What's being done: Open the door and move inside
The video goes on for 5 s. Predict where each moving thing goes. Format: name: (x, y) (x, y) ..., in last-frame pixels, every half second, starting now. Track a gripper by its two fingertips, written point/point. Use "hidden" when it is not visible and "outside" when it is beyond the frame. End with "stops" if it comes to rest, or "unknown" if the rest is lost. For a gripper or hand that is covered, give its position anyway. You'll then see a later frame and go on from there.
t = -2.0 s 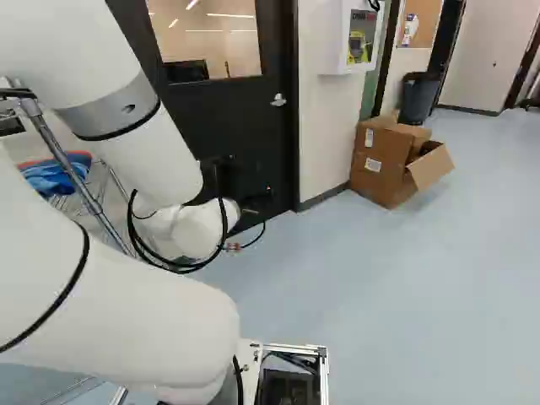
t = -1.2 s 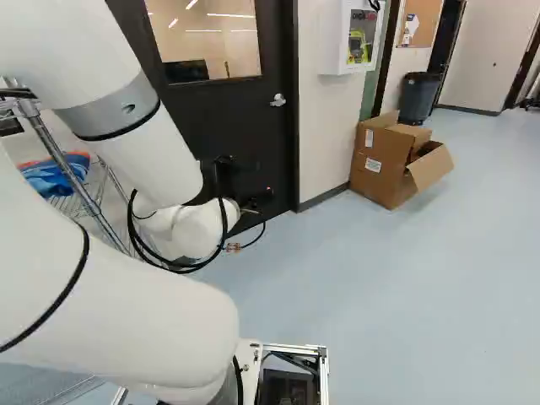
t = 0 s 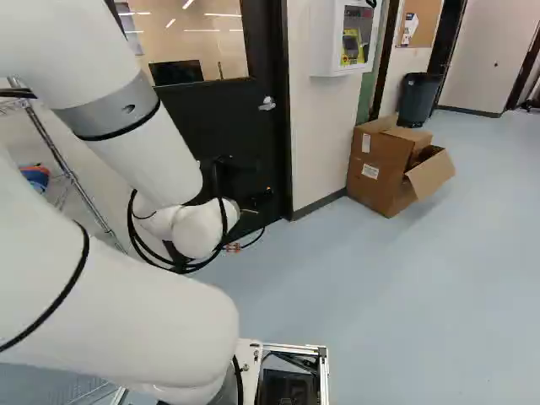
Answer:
black door with window and lever handle: (195, 121) (199, 124) (207, 126) (215, 128) (220, 130) (211, 132) (191, 136) (184, 139) (177, 142) (173, 143) (173, 143)
black robot gripper: (240, 191)/(269, 189) (240, 191)/(269, 189) (240, 191)/(269, 189) (240, 191)/(269, 189) (240, 191)/(269, 189) (240, 191)/(269, 189) (240, 190)/(269, 189) (240, 190)/(269, 188) (240, 189)/(269, 187) (241, 183)/(270, 181) (241, 169)/(270, 167)

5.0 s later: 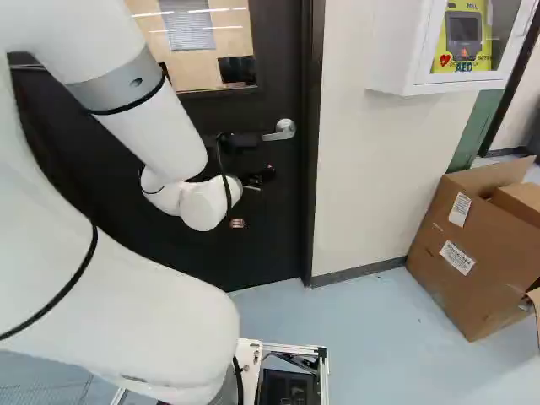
black robot gripper: (241, 169)/(270, 167) (241, 157)/(270, 155) (241, 145)/(270, 143) (241, 132)/(270, 131) (242, 127)/(270, 125) (242, 126)/(269, 124) (243, 128)/(269, 126) (244, 136)/(270, 134) (246, 144)/(271, 143) (247, 154)/(271, 152) (248, 161)/(272, 159)

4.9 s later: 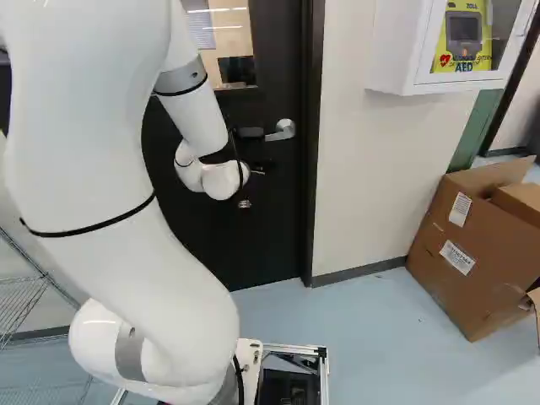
black robot gripper: (248, 160)/(272, 159) (247, 165)/(271, 163) (245, 169)/(270, 167) (243, 161)/(269, 159) (241, 153)/(268, 152) (239, 144)/(268, 142) (237, 132)/(267, 131) (238, 122)/(268, 120) (245, 116)/(272, 114) (249, 121)/(275, 119) (252, 128)/(277, 126)

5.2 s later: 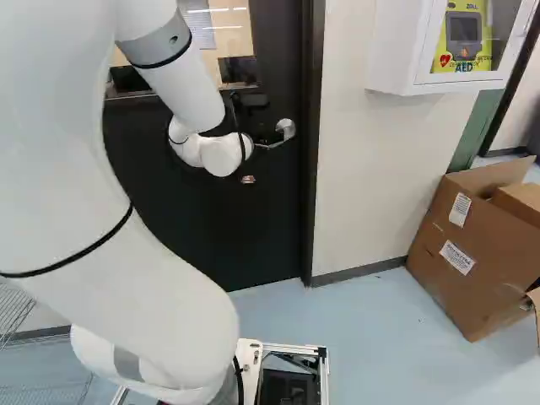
black door with window and lever handle: (173, 143) (173, 143) (173, 143) (173, 142) (172, 141) (171, 140) (170, 138) (168, 137) stops
black robot gripper: (252, 131)/(278, 129) (254, 141)/(278, 139) (255, 147)/(279, 145) (257, 147)/(279, 146) (257, 146)/(278, 144) (255, 143)/(275, 141) (252, 140)/(271, 139) (249, 139)/(267, 137) (242, 138)/(260, 136) (232, 137)/(251, 135) (222, 135)/(240, 133)

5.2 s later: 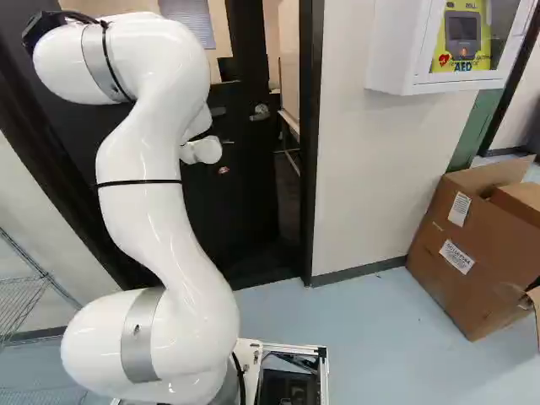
black robot gripper: (218, 134)/(235, 132) (214, 133)/(231, 132) (209, 133)/(225, 132) (204, 135)/(222, 133) (201, 137)/(219, 135) (201, 140)/(220, 138) (202, 144)/(223, 143) (204, 149)/(226, 147) (206, 153)/(230, 152) (208, 158)/(233, 157) (211, 161)/(238, 160)

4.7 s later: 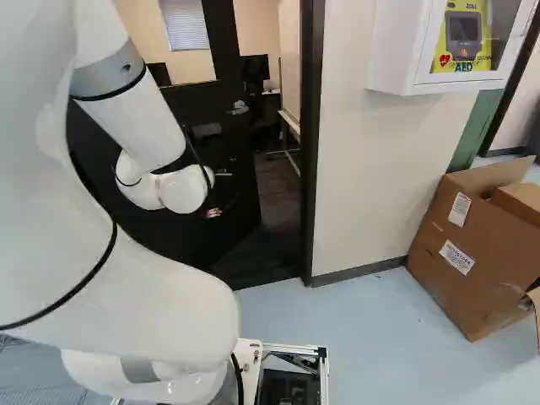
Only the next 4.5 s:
black door with window and lever handle: (155, 131) (155, 131) (155, 131) (159, 132) (165, 134) (171, 136) (173, 140) (173, 144) (179, 147) (186, 149)

